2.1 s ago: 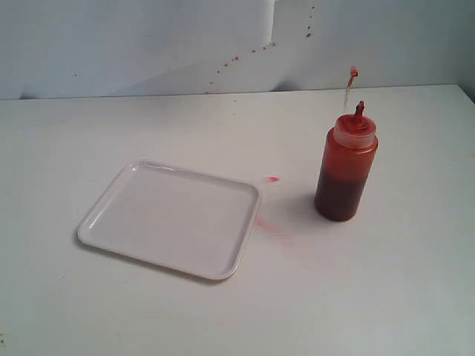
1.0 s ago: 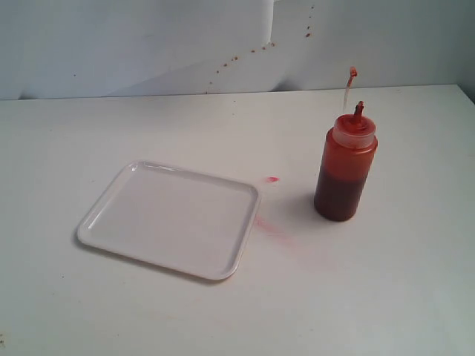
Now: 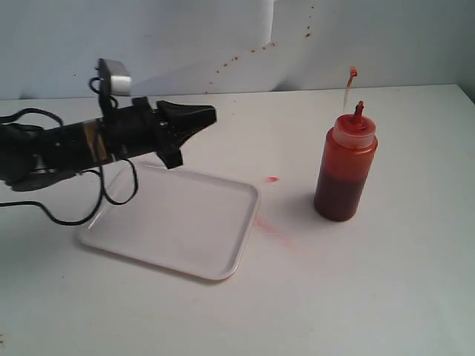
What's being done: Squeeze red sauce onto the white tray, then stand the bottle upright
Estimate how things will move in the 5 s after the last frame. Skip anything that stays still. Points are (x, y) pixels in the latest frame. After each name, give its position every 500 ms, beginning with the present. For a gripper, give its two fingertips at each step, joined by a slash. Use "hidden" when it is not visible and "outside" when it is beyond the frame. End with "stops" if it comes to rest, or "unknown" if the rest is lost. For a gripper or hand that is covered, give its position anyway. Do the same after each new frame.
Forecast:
red sauce squeeze bottle: (346, 168) (346, 168) (346, 168) (346, 168) (346, 168) (346, 168) (346, 168) (347, 167) (369, 145) (364, 116) (251, 52)
robot's left gripper: (218, 113)/(218, 113) (315, 155)/(315, 155) (304, 158)/(322, 189) (303, 170)/(326, 211) (304, 180)/(336, 210) (318, 163)/(349, 202) (338, 173)/(374, 213) (345, 178)/(381, 217) (351, 183)/(375, 212) (374, 141)/(392, 178) (267, 92)/(290, 127)

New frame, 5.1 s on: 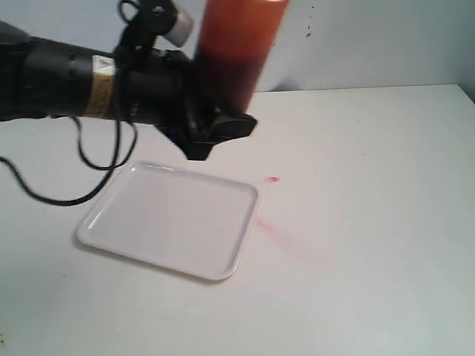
red sauce squeeze bottle: (236, 43) (119, 88) (93, 90) (91, 87) (106, 84) (108, 106) (100, 126) (101, 121) (112, 124) (126, 128) (131, 129)
robot's left gripper: (236, 90)/(261, 124) (109, 124)/(141, 162) (62, 115)/(99, 155) (50, 80)/(84, 126) (53, 69)/(70, 118) (62, 63)/(65, 112) (61, 103)/(40, 146) (62, 59)/(38, 105) (74, 64)/(48, 109) (106, 71)/(78, 114) (104, 69)/(75, 113)
robot's right gripper: outside outside outside outside outside outside (235, 17)/outside (165, 140)/(195, 82) (136, 163)/(162, 103) (104, 164)/(137, 103) (116, 158)/(144, 109)

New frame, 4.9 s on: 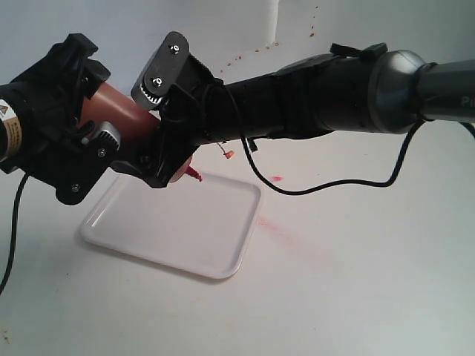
red sauce squeeze bottle: (131, 129) (131, 128) (131, 128) (131, 128) (130, 128) (131, 130) (131, 130) (130, 128) (122, 135) (116, 146) (114, 135)
robot's left gripper: (104, 70)/(76, 113) (103, 69)/(74, 112) (103, 69)/(74, 112) (103, 69)/(74, 112) (103, 69)/(74, 112) (104, 71)/(75, 113) (104, 71)/(75, 113) (103, 70)/(74, 113) (79, 85)/(61, 136) (64, 109)/(62, 164) (58, 109)/(74, 164)
robot's right gripper: (112, 163)/(145, 106) (117, 156)/(140, 116) (116, 157)/(140, 116) (112, 169)/(146, 108) (112, 169)/(146, 108) (122, 163)/(143, 123) (123, 163)/(143, 123) (120, 171)/(150, 108) (114, 149)/(146, 81) (109, 88)/(154, 15) (113, 38)/outside

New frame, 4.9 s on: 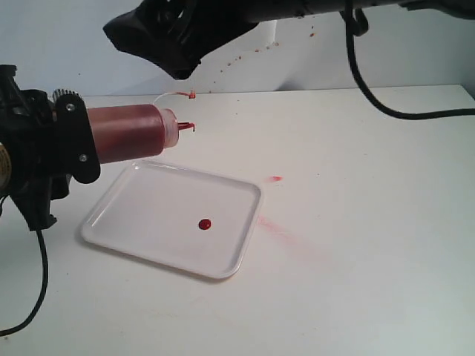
red sauce squeeze bottle: (113, 134) (123, 138) (115, 99) (119, 99) (126, 100) (125, 92) (120, 94) (130, 111) (139, 128) (147, 145) (156, 145)
robot's left gripper: (57, 109)/(71, 164) (70, 119)/(92, 172) (55, 82)/(89, 140) (58, 86)/(95, 142) (70, 88)/(108, 144) (74, 88)/(114, 143) (72, 96)/(112, 150) (83, 99)/(120, 155) (92, 119)/(126, 175) (102, 148)/(131, 199) (115, 154)/(143, 200)
robot's right gripper: (113, 36)/outside (203, 40)/(262, 13) (217, 118)/(256, 131) (190, 159)/(214, 159) (128, 169)/(152, 137) (125, 160)/(149, 123) (123, 152)/(150, 119) (136, 167)/(158, 133) (144, 173)/(160, 126) (147, 180)/(162, 131) (148, 167)/(166, 124)

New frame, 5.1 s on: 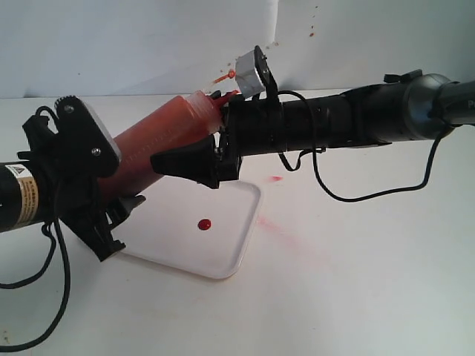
red sauce squeeze bottle: (158, 145) (170, 140) (175, 133) (179, 126) (189, 131) (252, 136) (320, 161) (325, 181) (327, 184) stops
robot's left gripper: (118, 155)/(145, 201) (137, 156)/(165, 198) (166, 154)/(194, 192) (170, 153)/(197, 191) (172, 134)/(218, 187) (164, 138)/(210, 190) (157, 140)/(203, 192) (157, 139)/(203, 191) (168, 167)/(169, 168) stops
robot's right gripper: (148, 167)/(166, 124) (151, 159)/(167, 121) (149, 153)/(161, 122) (148, 151)/(160, 119) (153, 153)/(167, 120) (242, 121)/(256, 97) (301, 174)/(310, 149) (307, 196)/(312, 167) (308, 199)/(313, 170) (310, 194)/(318, 162) (304, 148)/(318, 114)

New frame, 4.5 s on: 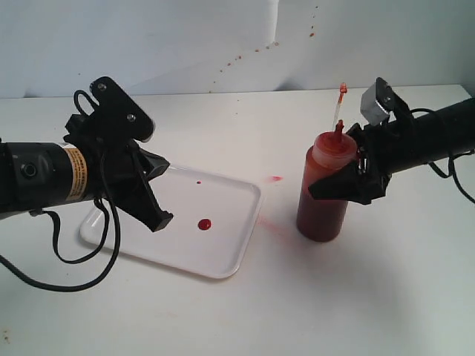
robot's left gripper: (166, 167)/(167, 168) (166, 167)/(167, 168) (166, 167)/(167, 168) (179, 163)/(180, 164) (174, 157)/(175, 158) (106, 27)/(107, 27) outside outside stops
robot's right gripper: (310, 194)/(318, 162) (304, 148)/(318, 114) (299, 73)/(325, 47) outside outside outside outside stops

